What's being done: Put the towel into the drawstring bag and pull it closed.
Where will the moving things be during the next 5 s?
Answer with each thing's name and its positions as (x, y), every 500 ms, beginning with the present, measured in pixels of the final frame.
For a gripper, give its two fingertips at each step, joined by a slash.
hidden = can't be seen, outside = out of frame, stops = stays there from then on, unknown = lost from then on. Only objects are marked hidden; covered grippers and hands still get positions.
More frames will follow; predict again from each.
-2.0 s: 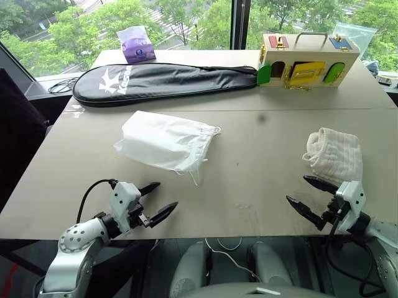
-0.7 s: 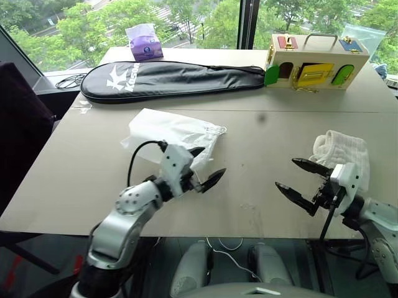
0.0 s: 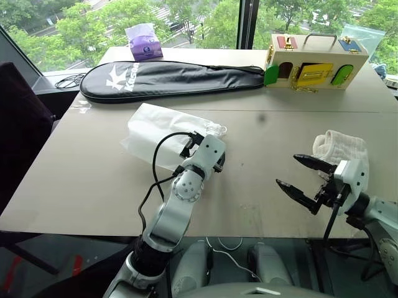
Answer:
white drawstring bag: (172, 137) (173, 129) (188, 123) (185, 117) (185, 113) (187, 111) (192, 110) (220, 114) (232, 121) (230, 128) (218, 132)
folded cream towel: (341, 159) (341, 159) (341, 159) (340, 159) (319, 152) (297, 142) (269, 129) (225, 160) (211, 160) (217, 159) (224, 145)
left gripper: (204, 140)/(224, 154) (192, 143)/(196, 145) (185, 129)/(188, 130) (181, 111)/(184, 113) (186, 100)/(188, 102) (192, 99)/(194, 101) (200, 98)/(202, 101) (211, 106)/(213, 108) (221, 114)/(223, 117) (220, 126)/(220, 129) (218, 137)/(218, 140)
right gripper: (293, 156)/(275, 180) (291, 155)/(274, 179) (333, 146)/(307, 161) (344, 159)/(338, 163) (320, 152)/(318, 154) (297, 146)/(295, 148) (274, 132)/(272, 133) (236, 163)/(234, 165) (220, 164)/(218, 166) (228, 164)/(226, 166) (236, 145)/(234, 147)

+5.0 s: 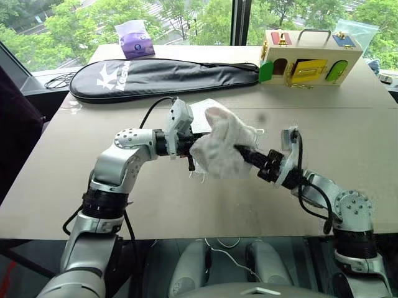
white drawstring bag: (218, 132) (217, 103) (205, 79) (211, 84) (229, 118) (231, 120) (227, 114) (214, 93) (207, 84) (222, 101) (236, 113)
folded cream towel: (224, 145) (227, 146) (236, 126) (239, 125) (234, 143) (234, 146) (234, 144) (240, 131) (246, 117) (246, 129) (249, 136)
left gripper: (218, 137)/(218, 140) (224, 131)/(224, 134) (226, 135)/(226, 138) (229, 136)/(229, 138) (228, 132)/(228, 134) (229, 133)/(229, 135) (231, 134)/(232, 137) (237, 140)/(237, 142) (245, 144)/(246, 146) (244, 139)/(244, 142) (241, 132)/(241, 134)
right gripper: (236, 145)/(234, 147) (233, 146)/(231, 149) (246, 118)/(244, 120) (249, 115)/(247, 118) (240, 143)/(238, 145) (238, 149)/(236, 151) (231, 149)/(229, 151) (240, 136)/(237, 138) (248, 127)/(246, 129) (245, 138)/(243, 140) (246, 136)/(244, 138)

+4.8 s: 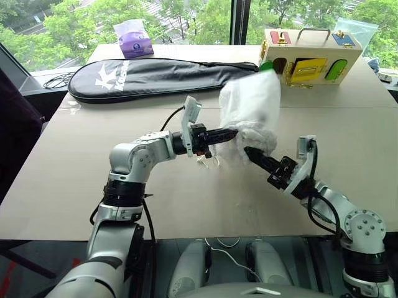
white drawstring bag: (248, 114) (219, 112) (219, 124) (219, 133) (217, 132) (216, 131) (219, 126) (225, 124) (225, 125) (224, 125) (236, 118)
folded cream towel: (250, 141) (246, 129) (242, 135) (238, 140) (236, 140) (235, 138) (234, 134) (238, 136) (239, 137) (239, 136) (253, 128)
left gripper: (238, 130)/(238, 133) (245, 134)/(245, 136) (243, 126)/(243, 128) (241, 120)/(241, 121) (240, 119)/(240, 121) (241, 122)/(241, 124) (243, 128)/(243, 130) (241, 131)/(242, 132) stops
right gripper: (246, 147)/(244, 148) (247, 121)/(244, 124) (249, 136)/(246, 138) (257, 150)/(251, 153) (267, 154)/(253, 163) (245, 150)/(238, 159) (234, 145)/(229, 150) (248, 145)/(235, 155) (262, 152)/(246, 164) (262, 155)/(253, 161) (292, 126)/(289, 128)

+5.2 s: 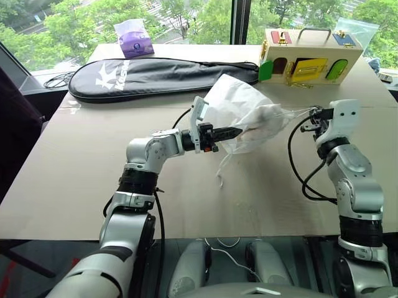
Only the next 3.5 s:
white drawstring bag: (244, 114) (266, 117) (264, 117) (267, 111) (272, 105) (269, 107) (266, 109) (261, 110)
folded cream towel: (262, 122) (283, 122) (283, 122) (280, 119) (276, 114) (272, 115) (267, 116) (263, 117)
left gripper: (243, 130)/(243, 132) (226, 110)/(233, 115) (248, 145)/(258, 161) (229, 139)/(234, 146) (196, 126)/(199, 128) (194, 119)/(201, 122) (192, 112)/(203, 115) (198, 127)/(213, 141)
right gripper: (315, 107)/(313, 109) (319, 117)/(317, 119) (316, 117)/(313, 118) (333, 117)/(331, 118) (349, 118)/(346, 120) (329, 125)/(319, 129) (310, 132)/(293, 137) (298, 156)/(282, 165)

